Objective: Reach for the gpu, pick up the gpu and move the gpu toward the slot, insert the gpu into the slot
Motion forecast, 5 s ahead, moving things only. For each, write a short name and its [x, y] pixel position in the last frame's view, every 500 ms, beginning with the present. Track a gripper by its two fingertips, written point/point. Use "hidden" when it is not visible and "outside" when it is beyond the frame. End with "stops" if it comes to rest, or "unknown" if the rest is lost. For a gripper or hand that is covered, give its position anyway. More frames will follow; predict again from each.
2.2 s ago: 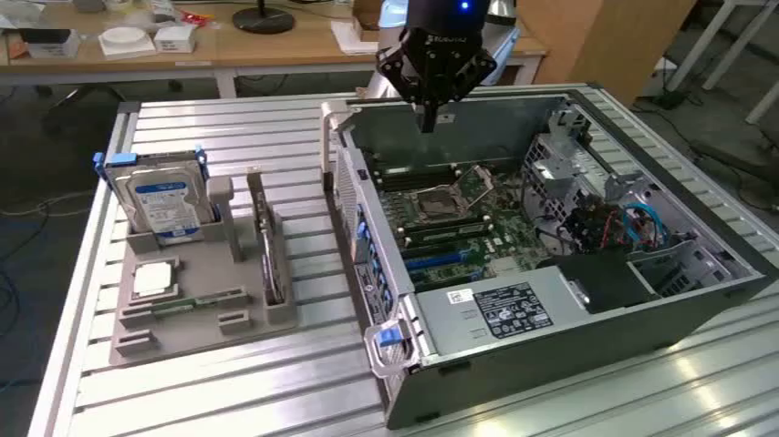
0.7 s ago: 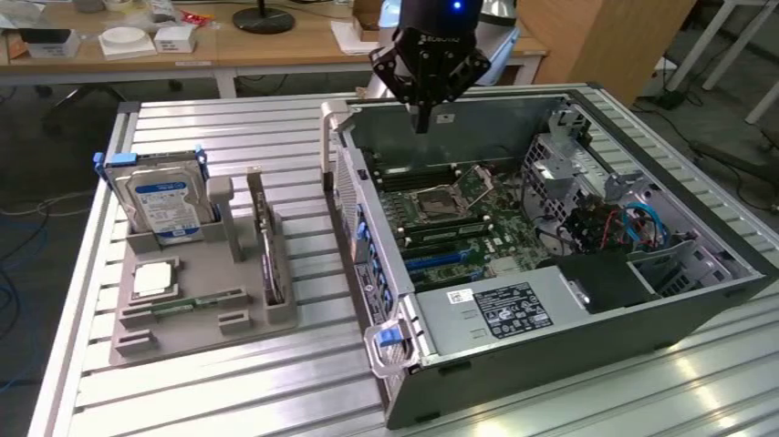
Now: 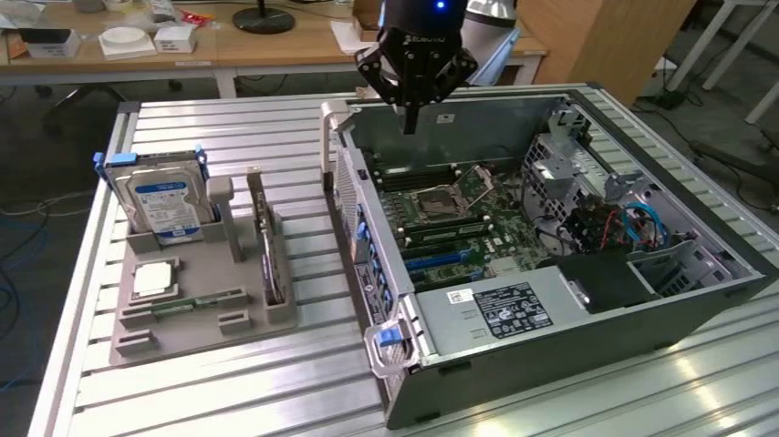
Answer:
gripper: [407, 130]/[407, 130] [398, 131]/[398, 131] [392, 132]/[391, 132] [386, 132]/[386, 132] [381, 132]/[380, 132] [372, 133]/[372, 133] [363, 134]/[363, 134] [353, 135]/[353, 135] [340, 136]/[340, 136] [324, 138]/[323, 138] [306, 139]/[306, 139]

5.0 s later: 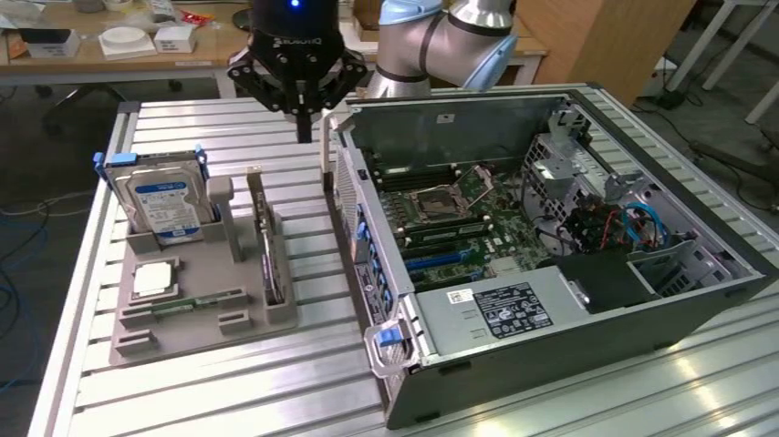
gripper: [306, 139]/[306, 139] [289, 141]/[289, 141] [273, 142]/[273, 142] [256, 144]/[256, 144] [243, 145]/[243, 145] [243, 145]/[243, 145] [243, 145]/[243, 145] [243, 145]/[243, 145] [253, 145]/[234, 146] [262, 145]/[224, 147] [267, 143]/[218, 148]

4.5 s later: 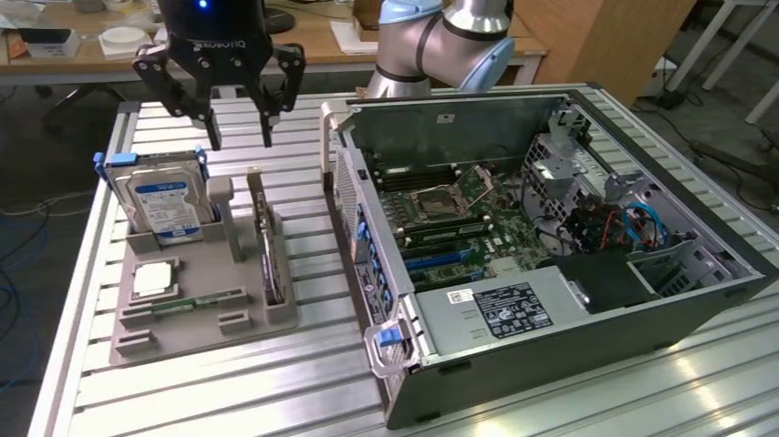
gripper: [262, 145]/[224, 147] [267, 143]/[218, 148] [267, 147]/[218, 153] [268, 158]/[220, 165] [269, 166]/[222, 173] [271, 176]/[223, 183] [272, 188]/[225, 195] [273, 193]/[227, 201] [277, 199]/[231, 207] [279, 204]/[234, 212] [280, 210]/[236, 217]

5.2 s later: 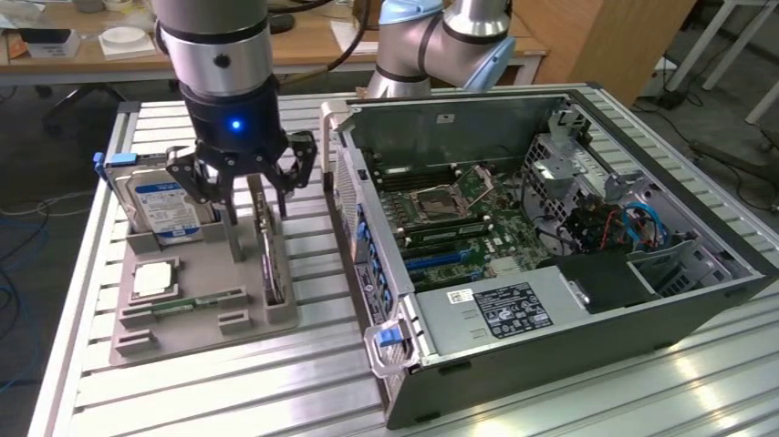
gripper: [280, 212]/[236, 220] [281, 218]/[237, 225] [281, 223]/[238, 230] [281, 228]/[239, 235] [282, 233]/[240, 240] [283, 237]/[241, 245] [283, 242]/[242, 249] [284, 246]/[244, 254] [284, 251]/[245, 258] stops

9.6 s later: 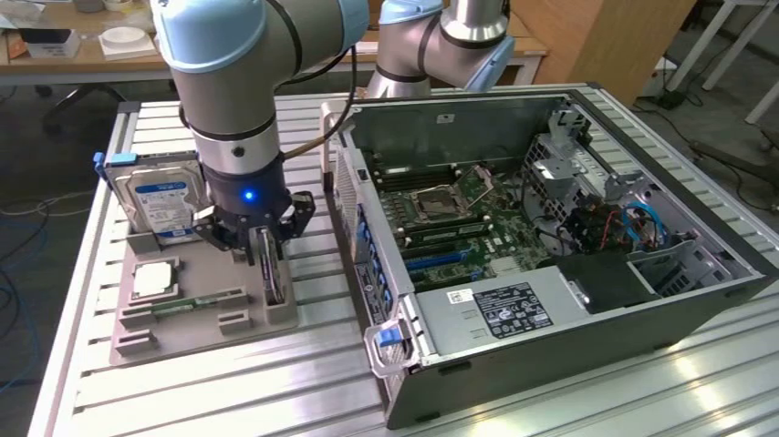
graphics card: [268, 246] [268, 246] [268, 246] [267, 247] [267, 247] [266, 247] [265, 248] [264, 243] [263, 238] [262, 231] [260, 219]
gripper: [278, 256]/[253, 261] [278, 256]/[253, 261] [278, 254]/[252, 259] [275, 255]/[256, 259] [275, 255]/[256, 259] [273, 256]/[259, 258] [272, 256]/[260, 258] [272, 256]/[260, 258] [271, 250]/[258, 252] [270, 239]/[256, 241] [268, 227]/[254, 229]

